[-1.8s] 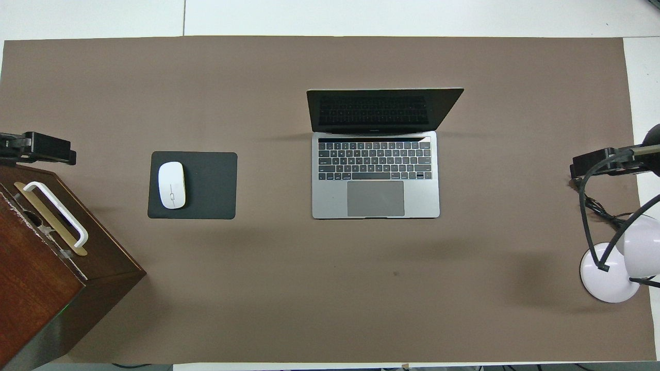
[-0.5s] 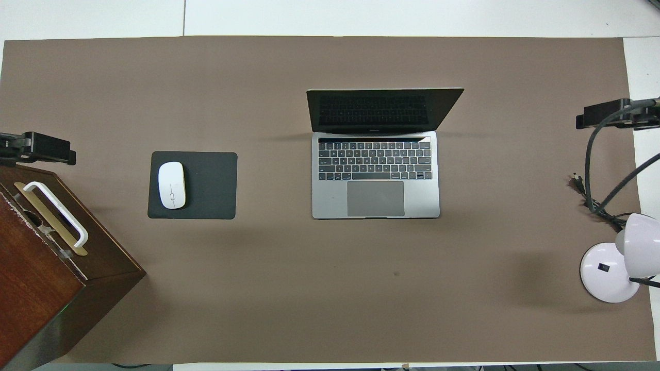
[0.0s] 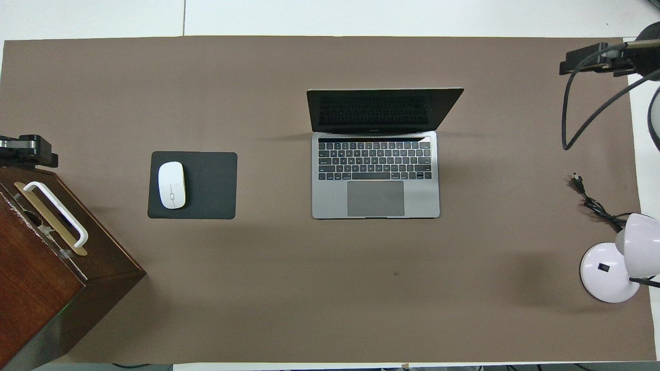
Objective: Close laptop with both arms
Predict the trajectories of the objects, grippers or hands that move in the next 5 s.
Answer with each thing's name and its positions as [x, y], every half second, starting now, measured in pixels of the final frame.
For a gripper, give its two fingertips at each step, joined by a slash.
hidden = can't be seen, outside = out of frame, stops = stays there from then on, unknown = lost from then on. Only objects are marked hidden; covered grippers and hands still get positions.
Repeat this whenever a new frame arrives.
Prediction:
silver laptop: [378, 154] [378, 154] [378, 154] [378, 154] [378, 154] [378, 154] [378, 154] [378, 154] [378, 155] [378, 160] [377, 169]
robot's left gripper: [53, 160]/[28, 162] [40, 142]/[39, 142] [65, 128]/[65, 128] [115, 123]/[115, 123] [182, 134]/[181, 134] [245, 159]/[244, 159] [287, 173]/[287, 173] [304, 180]/[304, 180] [314, 188]/[314, 188] [321, 195]/[321, 195] [321, 196]/[320, 196]
robot's right gripper: [614, 69]/[563, 68] [549, 15]/[518, 17] [489, 4]/[489, 4] [431, 15]/[431, 15] [399, 31]/[398, 31] [410, 52]/[409, 52] [414, 62]/[414, 62] [411, 71]/[411, 71] [408, 82]/[408, 82] [407, 99]/[406, 99] [404, 124]/[404, 124]

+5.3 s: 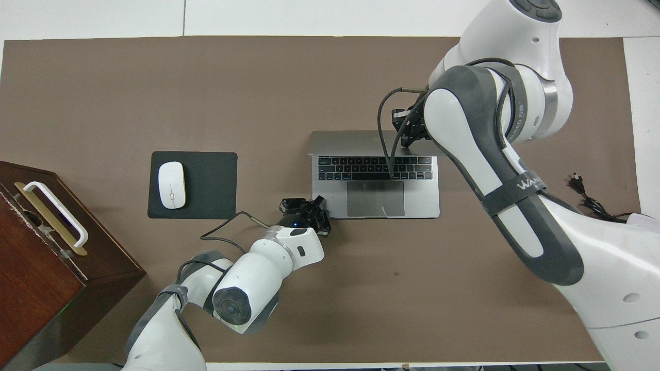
robot's left gripper: [321, 197]/[320, 197] [320, 199]/[319, 199] [319, 200]/[319, 200] [319, 201]/[319, 200] [318, 202]/[318, 202] [318, 203]/[317, 203] [318, 203]/[317, 203] [318, 203]/[317, 203] [305, 207]/[305, 207] [276, 214]/[275, 214] [218, 206]/[218, 205]
robot's right gripper: [404, 141]/[404, 141] [401, 156]/[401, 156] [398, 167]/[398, 167] [395, 171]/[395, 171] [393, 173]/[393, 173] [393, 166]/[393, 166] [418, 130]/[408, 128] [511, 87]/[471, 86] [585, 81]/[530, 85] [623, 118]/[565, 118] [645, 135]/[584, 132]

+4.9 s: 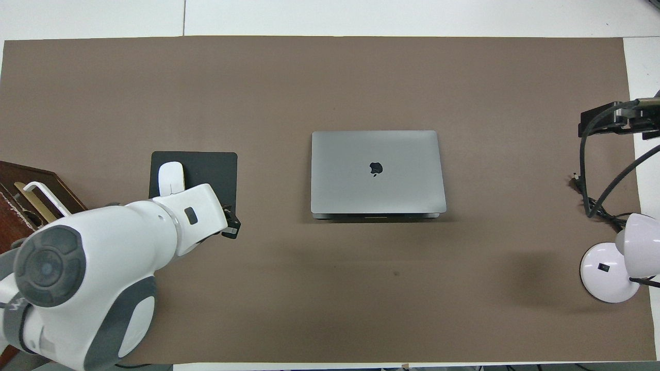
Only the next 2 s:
robot's left gripper: [225, 207]/[225, 207] [174, 200]/[153, 195] [115, 188]/[64, 187] [46, 172]/outside [47, 155]/outside
robot's right gripper: [643, 133]/[583, 131] [656, 137]/[593, 139] [659, 136]/[597, 138] [644, 142]/[584, 145] [635, 147]/[576, 149]

